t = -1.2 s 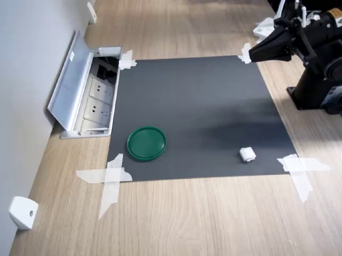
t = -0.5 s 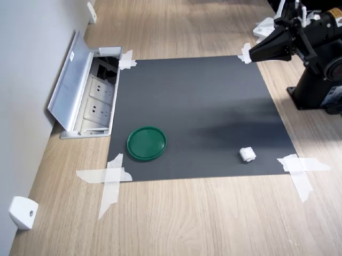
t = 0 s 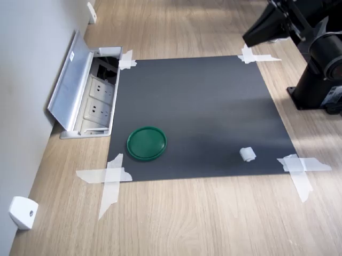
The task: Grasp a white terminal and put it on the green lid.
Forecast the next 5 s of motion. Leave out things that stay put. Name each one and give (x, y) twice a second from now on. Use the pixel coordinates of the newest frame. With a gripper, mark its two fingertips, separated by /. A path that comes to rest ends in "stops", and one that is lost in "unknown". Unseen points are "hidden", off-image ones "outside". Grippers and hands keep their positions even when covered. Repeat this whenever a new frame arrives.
white terminal: (247, 154) (247, 154) (247, 154) (247, 154) (247, 154) (247, 154) (247, 154) (248, 154) (248, 154) (250, 155) (197, 133)
gripper: (246, 41)/(246, 41) (231, 57)/(231, 57) (253, 97)/(243, 96) (279, 116)/(242, 120) (271, 136)/(237, 142) (263, 147)/(232, 153) (265, 152)/(232, 156) (265, 148)/(233, 153) (263, 150)/(233, 154) (255, 151)/(243, 153) (208, 134)/(193, 131)

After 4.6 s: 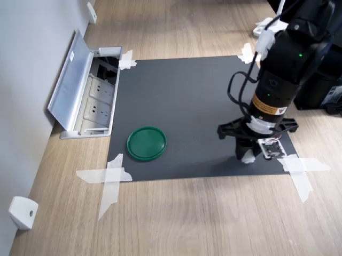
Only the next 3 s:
white terminal: (247, 156) (185, 127) (172, 131) (159, 135) (148, 138) stops
gripper: (251, 154)/(238, 155) (192, 127)/(177, 122) (161, 137)/(149, 132) (156, 140)/(145, 135) (160, 142)/(137, 131) (138, 83)/(131, 76) (215, 24)/(215, 24)

